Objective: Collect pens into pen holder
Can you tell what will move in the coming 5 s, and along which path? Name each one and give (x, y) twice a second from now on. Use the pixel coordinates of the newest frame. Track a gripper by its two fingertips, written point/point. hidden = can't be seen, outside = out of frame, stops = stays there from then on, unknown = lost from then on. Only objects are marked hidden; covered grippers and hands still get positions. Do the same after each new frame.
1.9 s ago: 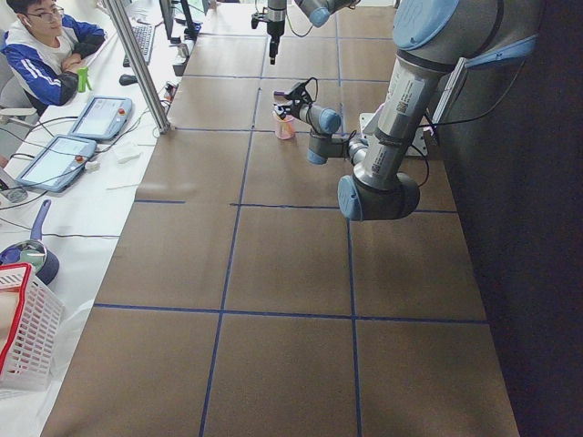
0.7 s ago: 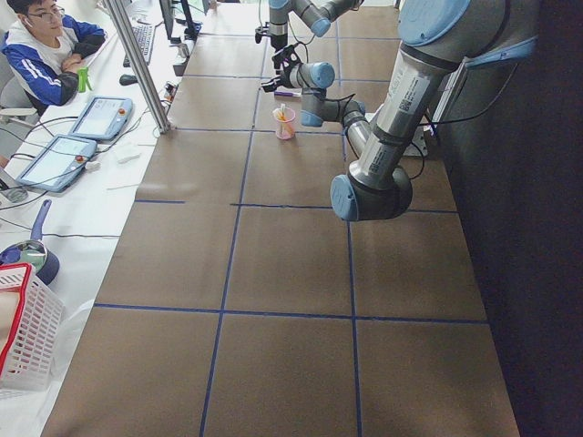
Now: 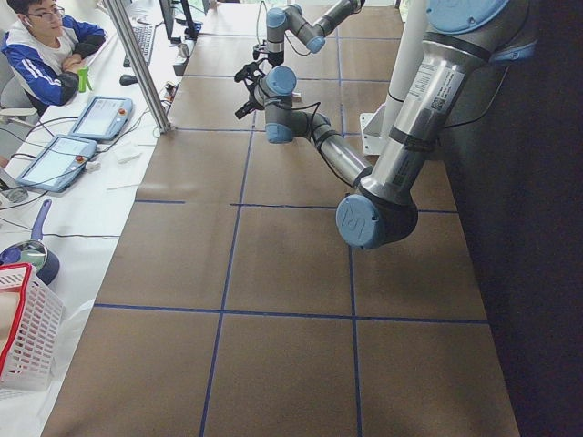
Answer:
purple pen: (287, 94) (287, 94) (287, 94) (287, 94) (286, 92) (284, 88) (275, 76) (266, 65) (269, 76) (272, 89) (277, 100)
robot's left gripper: (240, 115)/(259, 102) (235, 134)/(253, 118) (234, 141)/(253, 125) (234, 142)/(253, 126) (234, 143)/(253, 127) (234, 143)/(253, 127) (235, 146)/(253, 130) (233, 148)/(252, 131) (233, 150)/(252, 133) (235, 155)/(253, 138) (236, 158)/(254, 141)
robot's right gripper: (274, 90)/(277, 80) (277, 95)/(280, 84) (279, 98)/(281, 87) (279, 98)/(281, 90) (280, 96)/(280, 92) (278, 92)/(278, 90) (267, 77)/(267, 75) (257, 62)/(257, 61) (266, 71)/(265, 70) (270, 88)/(269, 86) (269, 98)/(268, 96)

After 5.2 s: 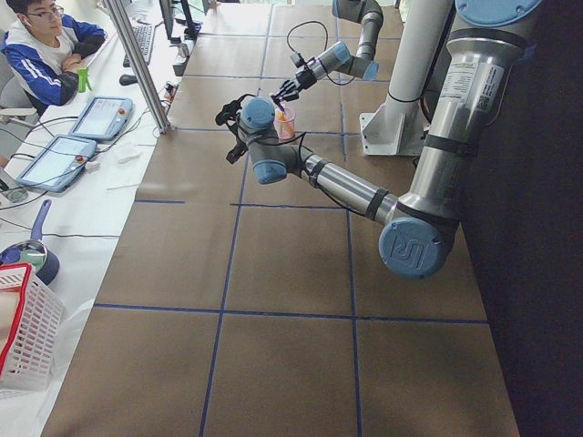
purple pen: (279, 105) (281, 113) (284, 122) stops
robot's left gripper: (235, 159)/(254, 142) (235, 160)/(253, 143) (235, 161)/(253, 144) (231, 163)/(250, 146) (213, 190)/(233, 172) (199, 244)/(217, 219) (202, 306)/(218, 274) (232, 341)/(242, 306) (239, 345)/(249, 310) stops
robot's right gripper: (272, 102)/(271, 100) (277, 107)/(275, 104) (283, 103)/(277, 94) (277, 84)/(270, 77) (263, 58)/(259, 49) (262, 19)/(259, 8) (279, 4)/outside (290, 4)/outside outside stops

